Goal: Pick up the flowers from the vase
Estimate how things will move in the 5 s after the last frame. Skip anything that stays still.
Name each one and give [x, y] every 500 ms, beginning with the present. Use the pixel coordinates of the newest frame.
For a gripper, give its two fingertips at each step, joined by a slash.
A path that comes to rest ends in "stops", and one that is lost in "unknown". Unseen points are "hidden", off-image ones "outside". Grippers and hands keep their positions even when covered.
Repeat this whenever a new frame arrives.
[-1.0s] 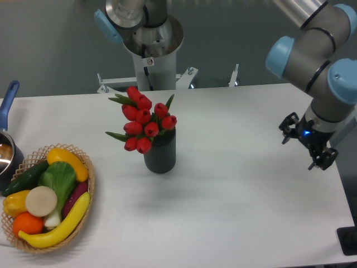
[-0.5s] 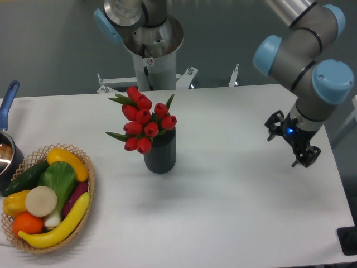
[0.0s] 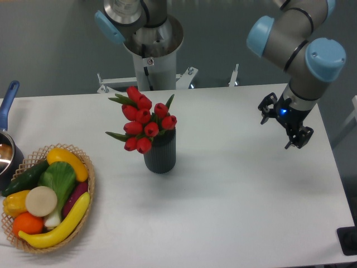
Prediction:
gripper: [288, 144]/[265, 122] [275, 150]/[252, 127] [258, 149]/[236, 127] [210, 127]/[189, 107] [193, 122]/[171, 101] [187, 125]/[163, 104] [177, 131]/[153, 108] [177, 138]/[154, 115] [175, 138]/[152, 114] [180, 132]/[155, 109] [174, 134]/[150, 111]

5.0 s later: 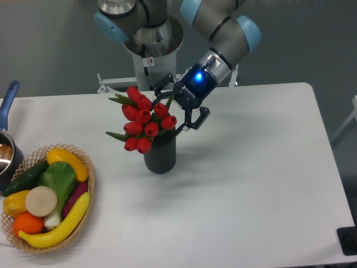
red tulip bouquet: [146, 122] [146, 122] [146, 128] [144, 125] [142, 116] [150, 107] [162, 100] [176, 92] [201, 81] [239, 99] [264, 124]
dark ribbed cylindrical vase: [159, 144] [159, 144] [156, 143] [153, 141] [151, 138] stops
gripper: [174, 134]/[150, 111] [168, 139]/[147, 117] [157, 134]/[152, 129] [152, 130]/[149, 127] [146, 120]/[143, 117] [154, 113]/[151, 110] [161, 106]/[157, 103] [174, 99]/[170, 96] [194, 91]/[190, 88] [236, 103]/[231, 101] [264, 117]/[258, 115]

